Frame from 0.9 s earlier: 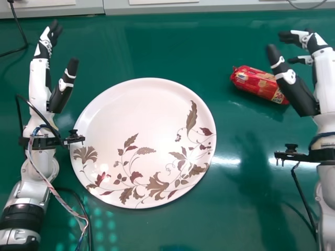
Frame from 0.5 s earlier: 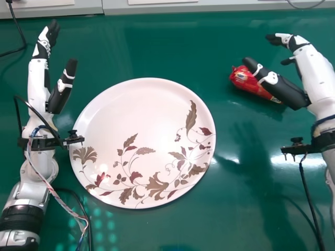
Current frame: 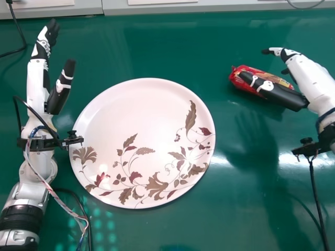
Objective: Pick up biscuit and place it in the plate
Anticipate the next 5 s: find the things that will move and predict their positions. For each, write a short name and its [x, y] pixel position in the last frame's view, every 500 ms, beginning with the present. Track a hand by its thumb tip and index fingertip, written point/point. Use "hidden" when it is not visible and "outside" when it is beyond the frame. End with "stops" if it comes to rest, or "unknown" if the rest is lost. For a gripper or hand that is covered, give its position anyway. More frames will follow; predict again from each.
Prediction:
red biscuit packet: [261, 84] [261, 84] [261, 84] [261, 84] [260, 83] [261, 82] [263, 76] [257, 59] [227, 45] [160, 69] [135, 100]
left robot hand: [71, 61]/[53, 20] [71, 61]/[53, 21] [72, 62]/[54, 21] [74, 63]/[56, 21] [72, 62]/[53, 20] [71, 62]/[51, 19] [68, 62]/[48, 17] [65, 61]/[44, 16] [68, 62]/[47, 18] [73, 64]/[53, 21] [73, 62]/[53, 20]
right robot hand: [241, 74]/[263, 51] [250, 77]/[271, 54] [249, 84]/[268, 65] [244, 89]/[267, 72] [244, 90]/[266, 72] [247, 88]/[269, 71] [252, 76]/[272, 64] [249, 61]/[269, 48] [220, 48]/[240, 33] [156, 78]/[172, 54] [131, 107]/[146, 85]

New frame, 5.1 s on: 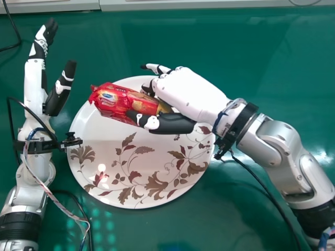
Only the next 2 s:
red biscuit packet: [132, 106] [141, 109] [138, 137] stops
left robot hand: [72, 62]/[53, 19] [71, 61]/[51, 19] [71, 61]/[51, 19] [74, 62]/[54, 21] [81, 66]/[64, 29]
right robot hand: [128, 113]/[142, 92] [137, 115]/[151, 95] [141, 135]/[140, 83] [173, 90]/[184, 51] [224, 67]/[232, 44]

